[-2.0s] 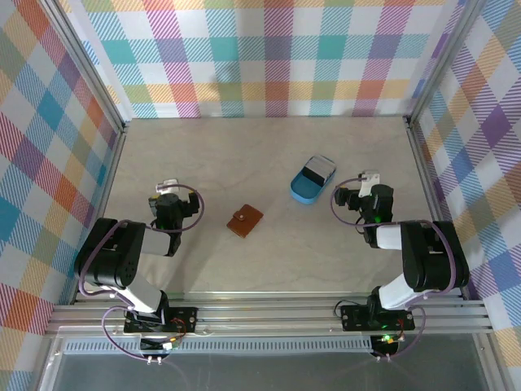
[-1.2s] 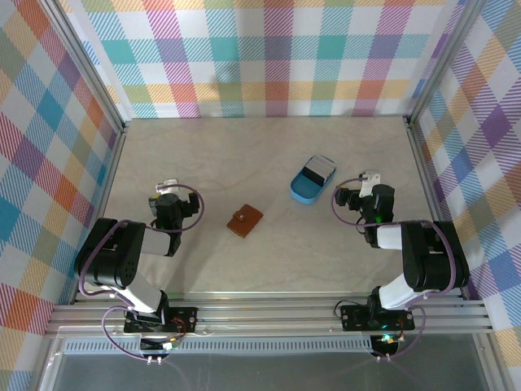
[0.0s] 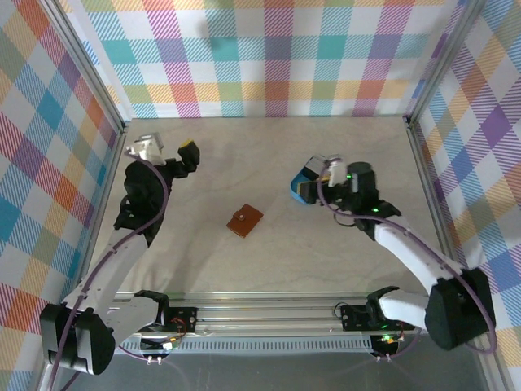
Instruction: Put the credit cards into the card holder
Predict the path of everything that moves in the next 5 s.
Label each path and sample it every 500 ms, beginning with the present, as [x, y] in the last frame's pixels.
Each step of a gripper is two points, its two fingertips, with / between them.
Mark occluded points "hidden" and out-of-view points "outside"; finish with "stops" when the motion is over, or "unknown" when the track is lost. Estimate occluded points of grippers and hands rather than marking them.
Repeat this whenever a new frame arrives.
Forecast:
brown leather card holder: [245, 221] [245, 221] [245, 221] [245, 221] [245, 221] [246, 221] [255, 226] [267, 231] [274, 231] stops
robot's left gripper: [161, 147]/[190, 142] [199, 179]/[222, 177] [206, 200]/[227, 197] [206, 202]/[227, 198] stops
robot's right gripper: [301, 186]/[318, 181] [250, 212]/[262, 206] [245, 228]/[247, 227] [246, 232]/[246, 232] [241, 232]/[241, 232] [233, 220]/[233, 220] [244, 228]/[244, 228] [272, 235]/[273, 235] [267, 229]/[287, 225] [262, 232]/[289, 224] [264, 235]/[290, 225]

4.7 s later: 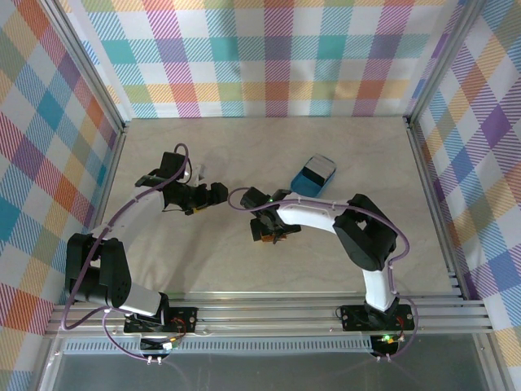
robot's left gripper: [206, 206]/[227, 199] [206, 205]/[227, 199] [206, 206]/[227, 199] [208, 205]/[228, 198] [209, 205]/[228, 198] [219, 209]/[236, 200] [240, 225]/[252, 212] [246, 227]/[258, 215] [257, 218]/[260, 215] [261, 222]/[261, 222] [261, 223]/[261, 223]
robot's right gripper: [264, 234]/[290, 225] [273, 237]/[299, 227] [290, 223]/[307, 222] [285, 228]/[289, 228] [281, 211]/[285, 212] [277, 206]/[291, 205] [277, 221]/[291, 219] [273, 234]/[285, 230] [279, 216]/[292, 215] [273, 216]/[284, 215] [268, 220]/[277, 218]

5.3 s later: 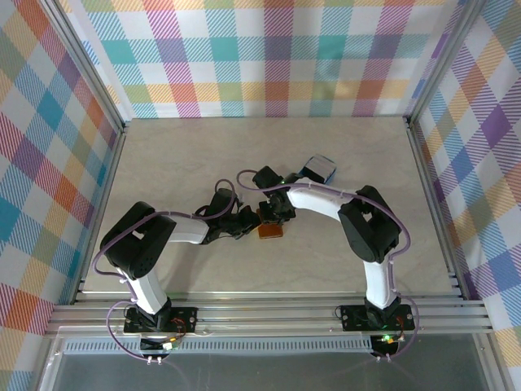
brown leather card holder: [269, 222] [270, 222] [270, 222] [269, 222] [271, 224] [275, 224] [279, 225] [280, 226] stops
robot's left gripper: [261, 223]/[261, 223] [261, 223]/[262, 223] [261, 223]/[261, 223] [260, 223]/[261, 222] [252, 215]/[262, 211] [247, 219]/[260, 215] [248, 221]/[261, 217] [249, 221]/[262, 217] [249, 219]/[262, 216] stops
robot's right gripper: [269, 220]/[277, 218] [272, 220]/[275, 219] [280, 220]/[281, 220] [289, 222]/[289, 222] [290, 226]/[291, 226] [295, 226]/[295, 226] [300, 226]/[300, 226] [307, 227]/[308, 227] [310, 228]/[311, 228] [308, 228]/[315, 228] [297, 216]/[310, 217]

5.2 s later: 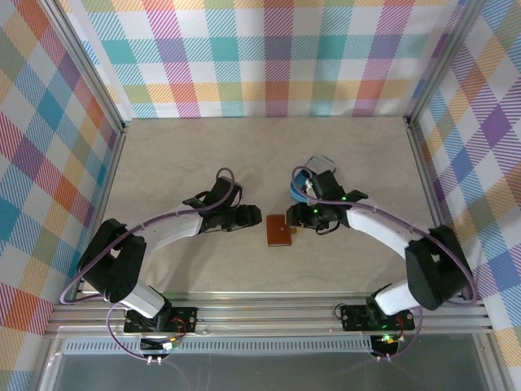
brown leather card holder: [279, 230] [278, 230] [277, 230] [276, 230] [267, 231] [258, 232] [262, 231] [275, 226] [283, 223] [275, 224] [269, 225]
robot's left gripper: [245, 222]/[259, 219] [247, 225]/[260, 223] [247, 225]/[260, 222] [247, 225]/[260, 222] [239, 222]/[252, 219] [228, 226]/[241, 222] [231, 226]/[244, 222] [232, 226]/[245, 222] [231, 225]/[244, 221] [231, 226]/[244, 222] [233, 225]/[239, 224]
robot's right gripper: [289, 222]/[302, 223] [282, 226]/[294, 228] [280, 226]/[291, 227] [278, 225]/[285, 226] [258, 229]/[265, 229] [250, 231]/[253, 231] [274, 222]/[275, 222] [277, 219]/[278, 219] [268, 221]/[278, 219] [256, 220]/[265, 219] [249, 220]/[254, 220]

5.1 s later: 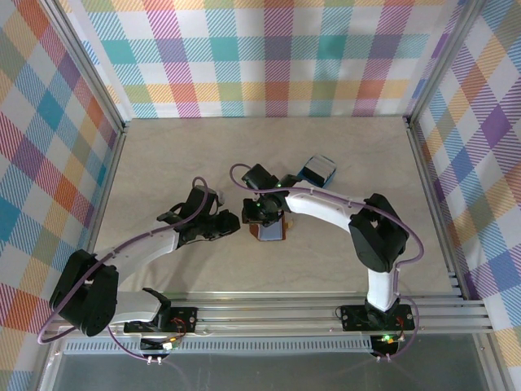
robot's left gripper: [234, 226]/[238, 225] [242, 230]/[243, 229] [243, 229]/[246, 228] [243, 231]/[245, 229] [242, 232]/[244, 231] [244, 235]/[248, 233] [245, 230]/[250, 228] [240, 228]/[245, 225] [236, 229]/[242, 227] [235, 229]/[241, 227] [232, 232]/[238, 230]
robot's right gripper: [248, 221]/[253, 221] [244, 220]/[250, 220] [246, 219]/[252, 220] [263, 224]/[273, 224] [275, 228]/[286, 229] [277, 222]/[288, 223] [269, 219]/[274, 220] [259, 216]/[259, 216] [275, 216]/[276, 216] [267, 218]/[268, 218] [251, 222]/[258, 220]

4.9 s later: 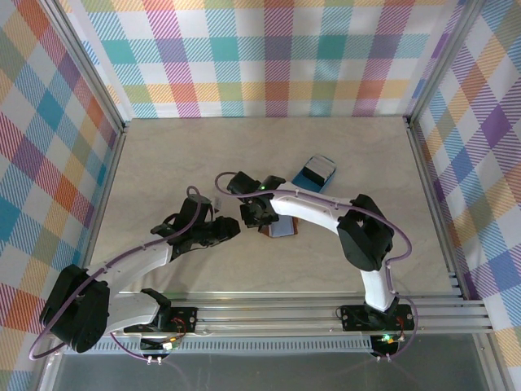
robot's left gripper: [232, 231]/[239, 229] [236, 233]/[240, 231] [244, 229]/[245, 229] [247, 228]/[248, 227] [248, 229]/[248, 228] [251, 230]/[252, 230] stops
robot's right gripper: [255, 221]/[261, 219] [247, 220]/[257, 220] [246, 220]/[257, 223] [246, 220]/[257, 223] [255, 211]/[270, 213] [273, 217]/[290, 217] [275, 220]/[292, 220] [273, 221]/[289, 222] [269, 218]/[283, 222] [273, 216]/[288, 220] [277, 217]/[294, 220]

